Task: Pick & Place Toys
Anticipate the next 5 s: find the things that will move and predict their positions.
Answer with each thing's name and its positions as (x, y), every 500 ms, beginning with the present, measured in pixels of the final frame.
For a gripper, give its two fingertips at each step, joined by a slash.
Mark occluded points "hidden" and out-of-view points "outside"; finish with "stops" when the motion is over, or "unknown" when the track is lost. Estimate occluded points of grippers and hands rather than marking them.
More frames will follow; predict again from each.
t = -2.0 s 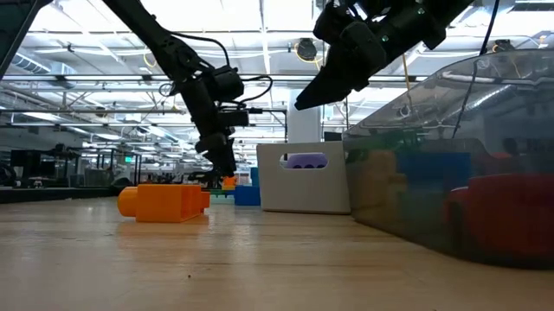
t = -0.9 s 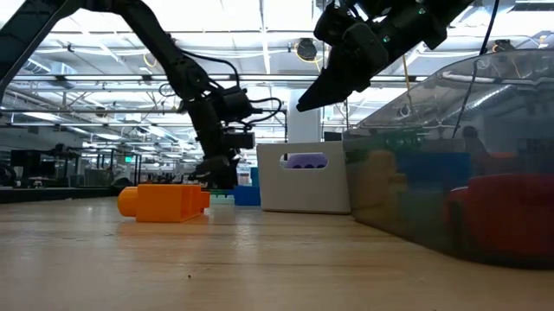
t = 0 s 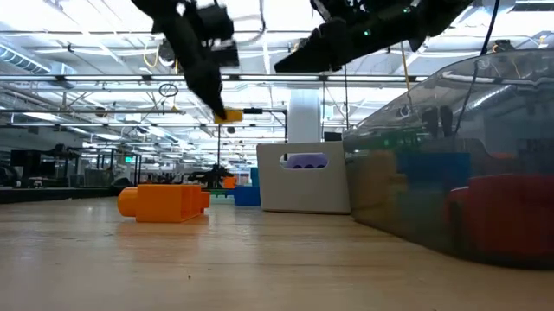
yellow toy block: (229, 116) (264, 78) (268, 73) (267, 72) (267, 72) (301, 59) (358, 57) (404, 81) (437, 113) (460, 148) (444, 186)
robot's left gripper: (228, 120)/(227, 119) (263, 83)/(261, 83) (268, 76)/(267, 76) (268, 77)/(267, 77) (269, 67)/(269, 67) (221, 19)/(222, 13) (231, 29)/(231, 15) (255, 39)/(255, 26) (261, 32)/(260, 15) (260, 14)/outside (258, 1)/outside
robot's right gripper: (279, 68)/(279, 69) (274, 59)/(276, 63) (276, 67)/(279, 70) (277, 69)/(279, 71) (278, 70)/(279, 71) (311, 54)/(311, 57) (366, 44)/(361, 51) (444, 34)/(430, 50) (495, 62)/(470, 78) (487, 108)/(461, 121) (475, 101)/(425, 129)

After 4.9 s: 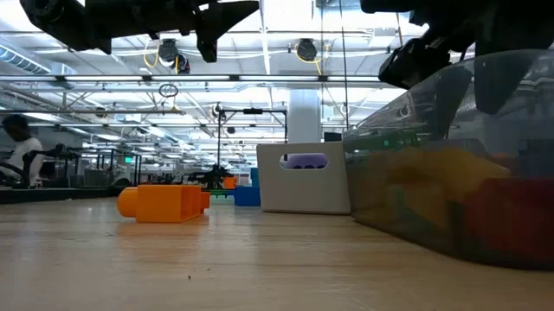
robot's left gripper: (258, 3)/outside (259, 12)/outside (204, 96)/(202, 87) (169, 98)/(169, 87) (199, 120)/(201, 121) (207, 163)/(206, 172) (230, 173)/(231, 181) (213, 189)/(215, 197) (217, 188)/(213, 197) stops
robot's right gripper: (481, 99)/(433, 128) (409, 90)/(384, 99) (300, 61)/(295, 59) (301, 86)/(296, 78) (294, 71)/(289, 62) (297, 78)/(292, 70) (298, 81)/(293, 72) (300, 85)/(294, 76) (300, 84)/(294, 75) (295, 81)/(288, 74) (291, 79)/(284, 74)

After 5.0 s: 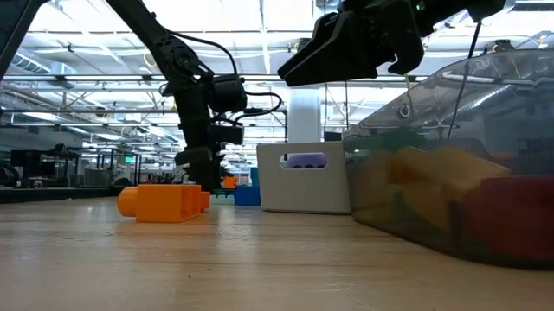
green toy block: (221, 195) (221, 195) (221, 195) (221, 195) (221, 195) (221, 195) (221, 195) (221, 195) (220, 195) (219, 191) (214, 162)
robot's left gripper: (219, 190)/(214, 197) (217, 192)/(213, 196) (219, 191)/(216, 194) (218, 158)/(218, 158) (224, 143)/(226, 145) (211, 159)/(226, 159) (212, 175)/(232, 177) (213, 192)/(231, 195) (215, 198)/(230, 199) (221, 197)/(227, 199) (210, 167)/(215, 168)

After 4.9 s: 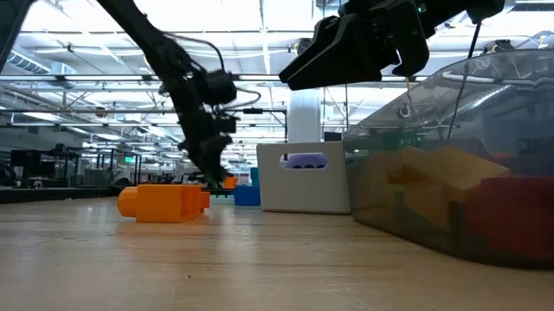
green toy block: (216, 178) (205, 98) (222, 56) (243, 37) (254, 31) (262, 31) (272, 36) (283, 42) (325, 22) (419, 6) (456, 66)
robot's left gripper: (215, 178)/(220, 180) (208, 107)/(209, 98) (229, 52)/(223, 32) (252, 58)/(246, 39) (262, 43)/(255, 21) (263, 34)/(255, 10) (272, 24)/outside outside (264, 23)/outside (305, 1)/outside outside
robot's right gripper: (294, 82)/(286, 78) (296, 84)/(284, 73) (269, 37)/(264, 21) (265, 36)/(261, 17) (267, 36)/(260, 19) (263, 26)/(260, 18) (263, 24)/(261, 17) (278, 33)/(276, 25) (322, 39)/(318, 32) outside (465, 47)/(447, 53)

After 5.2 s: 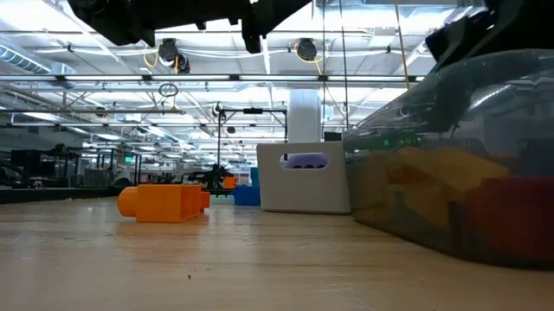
green toy block: (450, 105) (425, 133) (401, 161) (386, 177) stops
robot's left gripper: outside outside outside outside outside outside outside (302, 61)/(309, 49) (268, 90)/(283, 88) (265, 95)/(280, 93) (264, 96)/(280, 93)
robot's right gripper: (440, 81)/(425, 86) (405, 122)/(396, 123) (409, 112)/(385, 117) outside outside outside (361, 56)/(367, 63) (383, 101)/(388, 102) (396, 133)/(406, 134) (408, 143)/(420, 143) (403, 141)/(425, 145)

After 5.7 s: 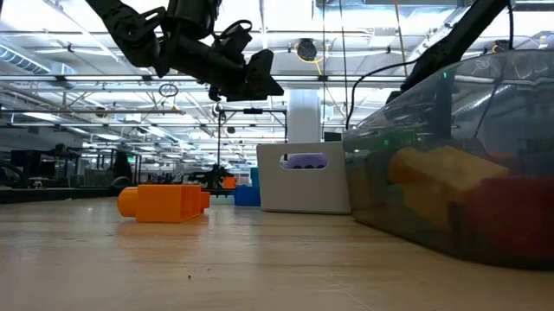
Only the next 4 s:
white playing card box: hidden hidden hidden hidden hidden hidden (330, 92) (306, 90) (298, 92)
robot's left gripper: (269, 96)/(284, 92) (268, 102)/(283, 98) (268, 102)/(283, 97) (268, 102)/(283, 97) (268, 102)/(284, 97) (252, 93)/(268, 92) (240, 75)/(254, 73) (264, 64)/(269, 61) (275, 79)/(278, 75)
robot's right gripper: (411, 180)/(437, 181) (415, 189)/(443, 189) (421, 192)/(450, 190) (435, 192)/(455, 189) (446, 189)/(451, 188) (398, 137)/(402, 137) (318, 85)/(319, 88) (289, 90)/(289, 92) (285, 84)/(285, 86)

